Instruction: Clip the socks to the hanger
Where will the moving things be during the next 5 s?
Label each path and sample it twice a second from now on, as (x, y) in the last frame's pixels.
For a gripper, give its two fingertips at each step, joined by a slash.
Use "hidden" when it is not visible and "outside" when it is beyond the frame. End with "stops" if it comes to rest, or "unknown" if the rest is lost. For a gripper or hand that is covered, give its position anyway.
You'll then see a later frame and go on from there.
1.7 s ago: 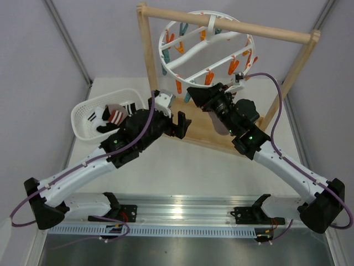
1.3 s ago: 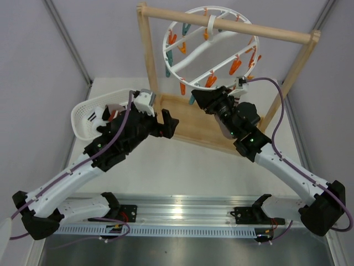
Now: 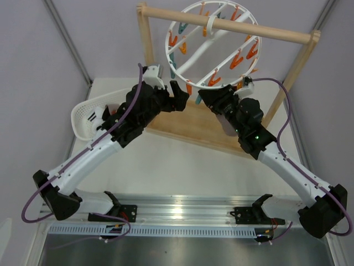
grey sock with red striped cuff: (231, 114) (234, 113) (237, 111) (234, 106) (232, 106) (231, 109) stops
robot's left gripper: (170, 93)/(188, 94) (172, 90)/(188, 91) (176, 86)/(191, 87) (177, 84)/(192, 84) (180, 102)/(193, 104) (193, 106)/(204, 113) (201, 99)/(204, 101) (203, 100)/(204, 100) (203, 99)/(203, 100) stops
robot's right gripper: (201, 91)/(204, 93) (201, 91)/(204, 93) (211, 93)/(214, 94) (211, 93)/(213, 94) (205, 91)/(208, 93) (202, 91)/(204, 93) (203, 92)/(205, 93) (204, 93)/(211, 97) (205, 91)/(213, 95) (202, 89)/(208, 91) (202, 91)/(207, 92)

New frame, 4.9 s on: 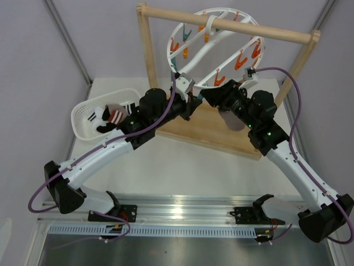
white round clip hanger: (216, 49) (214, 49) (214, 49) (212, 49) (210, 50) stops
grey sock with red striped cuff: (234, 110) (233, 110) (232, 111) (237, 106) (242, 99) (238, 102) (237, 107) stops
robot's left gripper: (201, 100)/(202, 101) (201, 100)/(201, 101) (200, 100)/(201, 100) (194, 99)/(210, 110) (182, 92)/(200, 99) (175, 103)/(192, 108) (171, 110)/(187, 114) (172, 109)/(188, 113) (188, 98)/(202, 102) (194, 91)/(198, 92) (188, 93)/(192, 94)
robot's right gripper: (202, 90)/(207, 92) (202, 90)/(206, 92) (201, 90)/(205, 91) (205, 91)/(208, 93) (220, 90)/(222, 93) (209, 91)/(212, 93) (205, 96)/(205, 97) (213, 101)/(221, 102) (215, 104)/(226, 103) (216, 104)/(227, 103) (203, 92)/(213, 90)

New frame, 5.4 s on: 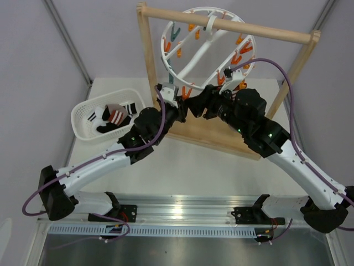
grey sock with red striped cuff: (234, 107) (233, 107) (235, 102) (237, 100) (238, 98) (238, 99) (238, 99) (238, 100) (236, 100) (237, 102) (238, 103)
robot's left gripper: (187, 97)/(190, 98) (188, 100)/(191, 101) (186, 101)/(196, 106) (184, 107)/(199, 116) (194, 105)/(205, 117) (201, 99)/(208, 108) (203, 97)/(209, 106) (206, 97)/(209, 104) (208, 100)/(208, 101) (205, 101)/(205, 101) (197, 97)/(205, 103)
robot's right gripper: (186, 100)/(197, 98) (190, 91)/(202, 92) (203, 90)/(214, 92) (209, 86)/(219, 89) (212, 86)/(222, 88) (213, 86)/(224, 88) (215, 86)/(226, 87) (215, 87)/(225, 88) (214, 87)/(225, 88) (214, 91)/(226, 91) (209, 96)/(222, 92)

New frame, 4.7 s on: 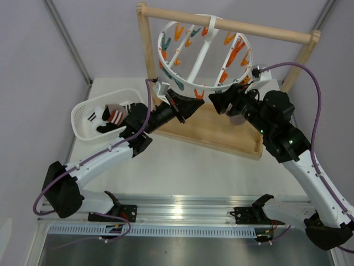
grey sock with red striped cuff: (238, 104) (237, 102) (237, 103) (237, 103) (237, 104) (237, 102) (236, 104) (234, 101) (234, 100) stops
robot's left gripper: (203, 100)/(203, 100) (195, 96)/(206, 104) (201, 98)/(210, 107) (206, 97)/(211, 107) (208, 96)/(211, 101) (205, 99)/(207, 101) stops
robot's right gripper: (210, 95)/(222, 93) (213, 93)/(226, 90) (215, 91)/(229, 89) (215, 91)/(228, 89) (215, 91)/(228, 89) (215, 92)/(227, 90) (204, 94)/(218, 92) (195, 93)/(211, 91) (193, 95)/(207, 91) (192, 96)/(203, 93) (199, 93)/(203, 92)

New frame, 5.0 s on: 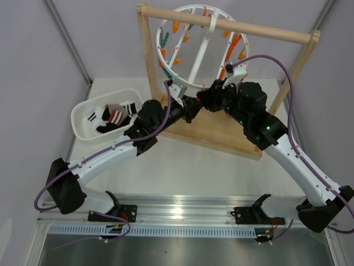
grey sock with red striped cuff: (116, 112) (116, 112) (116, 112) (117, 113) (118, 114) (118, 114) (119, 114) (120, 114) (128, 103) (156, 117) (182, 131)
grey sock with red striped cuff: (233, 99) (234, 95) (235, 90) (235, 92) (236, 93) (236, 93) (236, 93) (236, 93) (236, 93) (237, 98) (237, 104)
robot's left gripper: (203, 100)/(205, 102) (182, 100)/(199, 109) (143, 122)/(163, 121) (118, 121)/(135, 114) (108, 122)/(121, 113) (108, 121)/(117, 112) (111, 120)/(119, 112) (115, 117)/(115, 117) (125, 101)/(125, 101) (142, 92)/(142, 92) (183, 115)/(183, 115)
robot's right gripper: (199, 93)/(203, 92) (206, 92)/(210, 92) (207, 92)/(210, 92) (205, 92)/(209, 92) (205, 92)/(208, 92) (204, 92)/(207, 92) (204, 92)/(207, 92) (204, 92)/(207, 92) (204, 92)/(207, 92) (202, 92)/(205, 92) (198, 94)/(201, 93)

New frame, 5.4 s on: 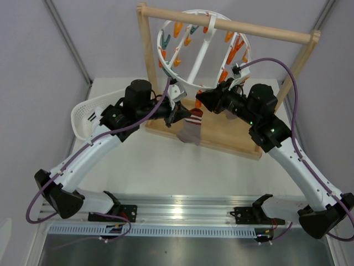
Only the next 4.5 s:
grey sock with red striped cuff: (191, 128) (194, 126) (194, 127) (194, 123) (195, 122) (195, 122) (197, 118) (198, 110) stops
robot's left gripper: (191, 114)/(191, 114) (195, 109)/(195, 109) (196, 111)/(196, 111) (195, 108)/(195, 108) (196, 107)/(196, 107) (195, 104)/(195, 104) (193, 100)/(196, 108) (162, 107)/(177, 119) (108, 148)/(128, 150) (95, 154)/(115, 151)
robot's right gripper: (197, 95)/(200, 94) (196, 95)/(199, 94) (197, 95)/(199, 94) (198, 96)/(200, 94) (198, 96)/(201, 94) (198, 97)/(202, 94) (198, 104)/(211, 93) (225, 112)/(245, 103) (271, 133)/(296, 132) (271, 144)/(296, 145)

